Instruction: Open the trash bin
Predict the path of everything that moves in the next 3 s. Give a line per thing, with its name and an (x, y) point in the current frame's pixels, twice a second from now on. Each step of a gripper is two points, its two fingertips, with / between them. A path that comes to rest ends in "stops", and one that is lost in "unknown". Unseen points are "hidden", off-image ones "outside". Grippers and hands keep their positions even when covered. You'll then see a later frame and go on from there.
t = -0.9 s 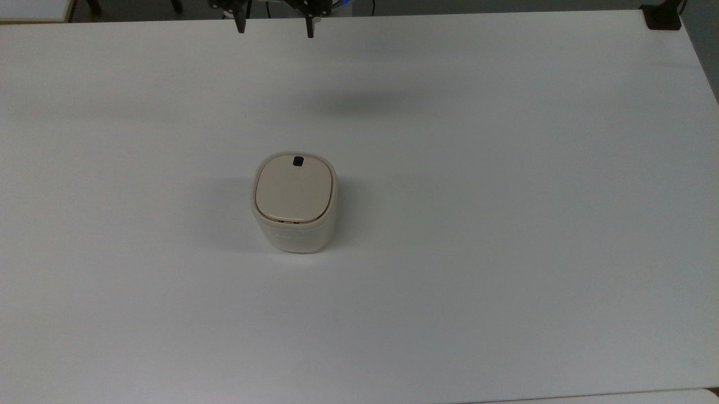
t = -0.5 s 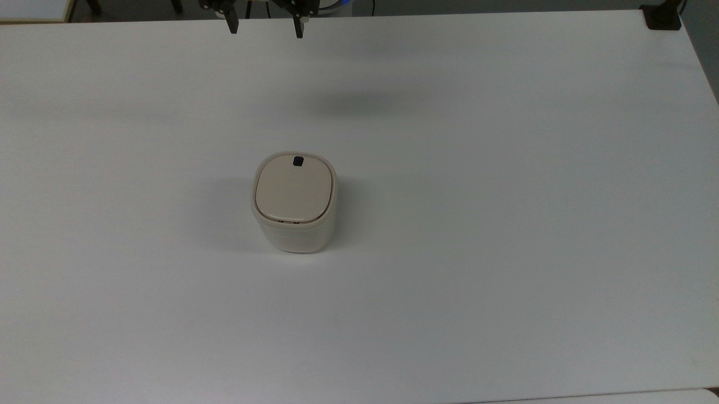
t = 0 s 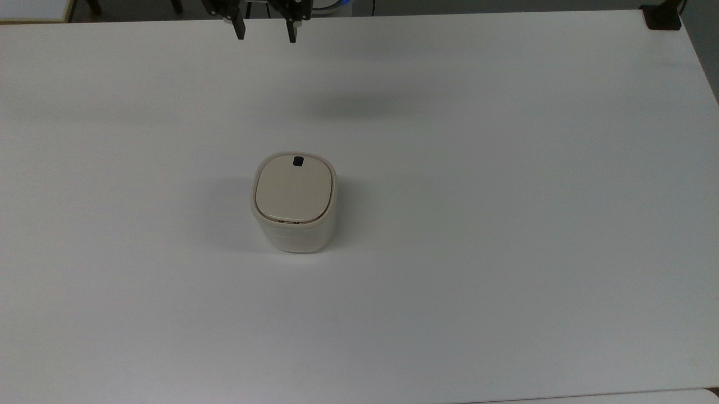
black robot gripper: (242, 38)/(292, 42) (259, 87)/(280, 88) (278, 132)/(284, 132) (297, 162)/(303, 162) (305, 171)/(310, 171) (293, 128)/(302, 129) (280, 76)/(291, 77)

